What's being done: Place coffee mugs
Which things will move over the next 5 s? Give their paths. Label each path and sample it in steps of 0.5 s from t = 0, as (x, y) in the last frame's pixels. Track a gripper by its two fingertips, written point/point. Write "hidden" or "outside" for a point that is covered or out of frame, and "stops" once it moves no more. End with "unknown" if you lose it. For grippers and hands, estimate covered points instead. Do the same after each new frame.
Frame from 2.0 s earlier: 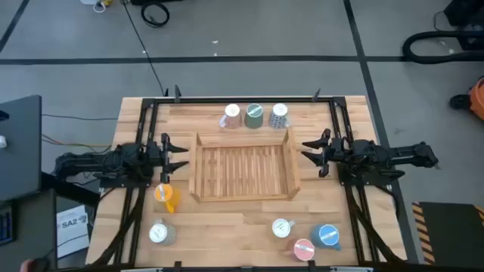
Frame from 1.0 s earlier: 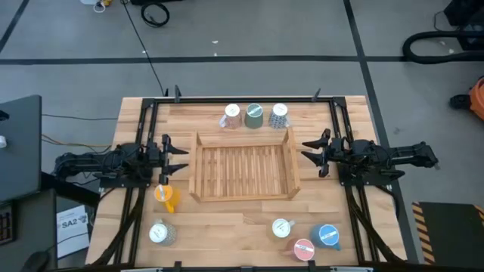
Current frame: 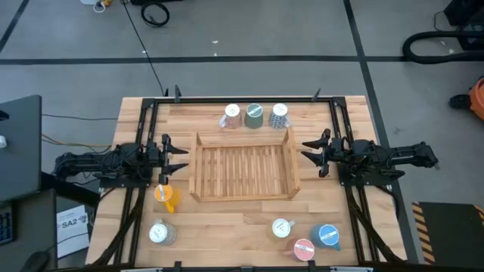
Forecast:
robot's left gripper: (189, 153)/(188, 164) (189, 153)/(188, 163) (189, 153)/(188, 163) (188, 152)/(188, 163) (187, 143)/(189, 159) (186, 141)/(187, 155) (186, 135)/(187, 149) (203, 123)/(208, 136) (211, 107)/(219, 118) (211, 109)/(220, 118) (216, 115)/(224, 124)

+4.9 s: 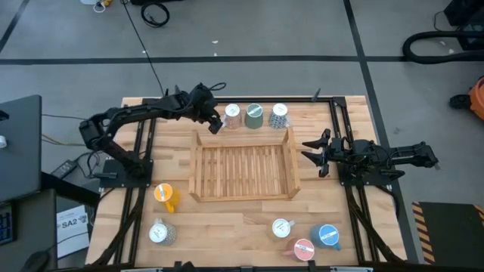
pink patterned mug: (231, 116) (231, 116) (231, 116) (231, 116) (231, 116) (231, 116) (231, 116) (232, 117) (232, 120) (233, 123) (234, 126)
robot's left gripper: (214, 115)/(222, 124) (218, 117)/(226, 125) (218, 116)/(226, 125) (220, 116)/(226, 123) (221, 118)/(225, 122) (222, 119)/(224, 121) (222, 119)/(224, 121) (223, 119)/(224, 122) (224, 122)/(226, 125) (222, 123)/(224, 126) (225, 127)/(226, 129)

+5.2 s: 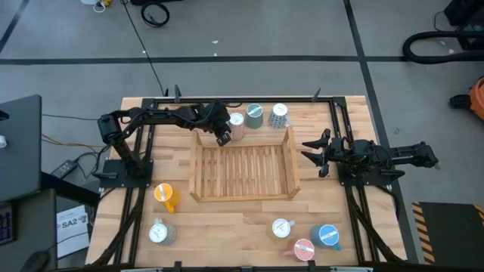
pink patterned mug: (235, 127) (239, 130) (243, 134) (247, 140) (244, 161) (240, 183) (236, 190) (235, 188) (236, 184) stops
robot's left gripper: (225, 127)/(227, 130) (229, 130)/(231, 132) (233, 133)/(235, 136) (237, 139)/(238, 141) (237, 151)/(238, 154) (230, 177)/(230, 180) (228, 179)/(227, 183) (229, 176)/(227, 179) stops

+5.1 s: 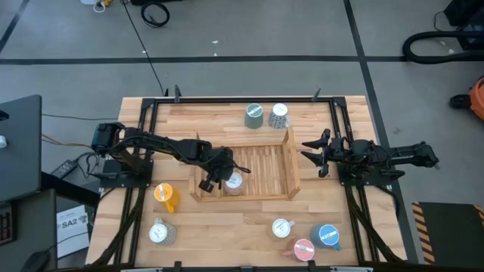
robot's left gripper: (227, 173)/(225, 178) (229, 169)/(224, 177) (229, 168)/(224, 177) (228, 167)/(223, 176) (227, 158)/(224, 168) (227, 152)/(224, 163) stops
robot's right gripper: (300, 152)/(301, 143) (300, 152)/(301, 143) (300, 152)/(301, 143) (302, 150)/(302, 142) (309, 138)/(310, 131) (311, 121)/(316, 115) (310, 110)/(317, 107) (303, 112)/(309, 108) (297, 120)/(303, 116) (291, 124)/(297, 119) (288, 124)/(293, 119)

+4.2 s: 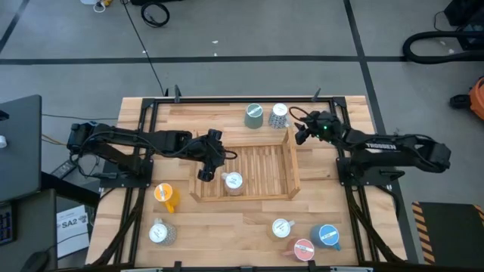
robot's right gripper: (294, 123)/(300, 118) (289, 124)/(295, 119) (288, 122)/(294, 118) (288, 123)/(293, 119) (285, 124)/(289, 119) (285, 123)/(287, 120) stops

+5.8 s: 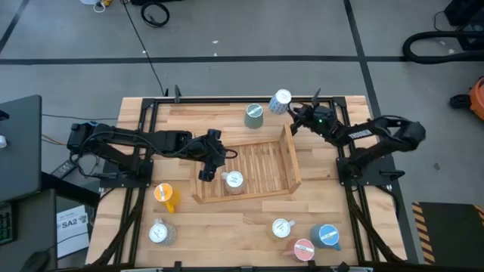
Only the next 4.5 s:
blue and white patterned mug: (281, 102) (290, 92) (293, 90) (282, 99) (271, 116) (262, 143) (257, 166) (251, 172) stops
robot's right gripper: (288, 110)/(290, 107) (297, 100)/(300, 98) (299, 99)/(301, 96) (286, 107)/(288, 103) (278, 124)/(280, 121) (271, 152)/(273, 149) (262, 177)/(264, 172) (261, 180)/(264, 176) (262, 181)/(265, 177) (258, 183)/(261, 180)

